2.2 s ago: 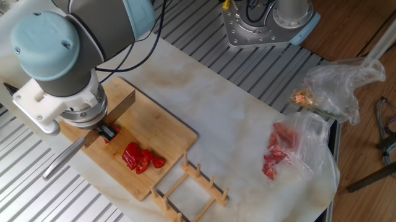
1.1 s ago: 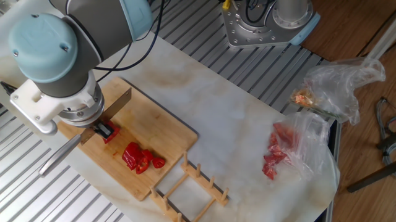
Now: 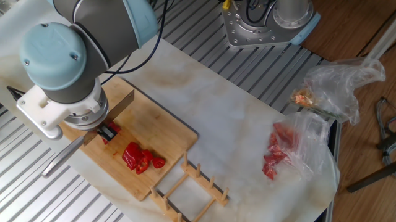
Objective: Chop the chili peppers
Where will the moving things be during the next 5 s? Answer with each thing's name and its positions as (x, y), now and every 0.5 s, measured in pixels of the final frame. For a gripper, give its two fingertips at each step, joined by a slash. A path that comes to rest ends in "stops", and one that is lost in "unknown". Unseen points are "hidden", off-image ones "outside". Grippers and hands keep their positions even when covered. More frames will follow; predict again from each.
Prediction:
steel cleaver: (92, 131) (94, 130) (93, 132) (93, 134) (95, 137) (98, 139) (99, 140) stops
red chili pepper piece: (110, 131) (110, 131) (109, 131) (110, 133) (113, 137) (115, 138) stops
gripper: (98, 129)/(97, 128) (97, 131)/(97, 130) (97, 133)/(97, 133) (100, 135)/(100, 135) (102, 135)/(102, 135) (104, 138)/(104, 138) stops

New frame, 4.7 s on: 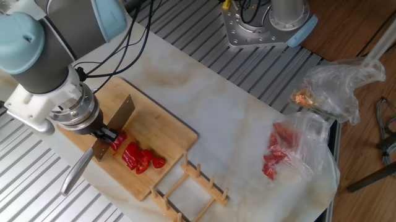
steel cleaver: (100, 142) (100, 142) (100, 142) (100, 142) (100, 141) (99, 142) (97, 145) (95, 151) (93, 155) (94, 152) (95, 147)
gripper: (104, 141)/(104, 141) (105, 140)/(104, 140) (106, 142)/(106, 141) (106, 138)/(106, 138) (106, 138)/(106, 137) (104, 139)/(104, 139) (105, 142)/(104, 142) (101, 150)/(101, 150) (100, 154)/(99, 154) (99, 152)/(99, 152) (101, 144)/(101, 144)

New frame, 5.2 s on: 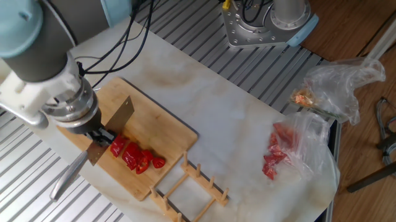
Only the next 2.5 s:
steel cleaver: (95, 146) (94, 141) (94, 139) (95, 138) (100, 134) (98, 135)
gripper: (102, 143)/(101, 142) (101, 136)/(101, 136) (101, 135)/(100, 135) (103, 135)/(102, 135) (109, 132)/(108, 132) (107, 132)/(107, 131)

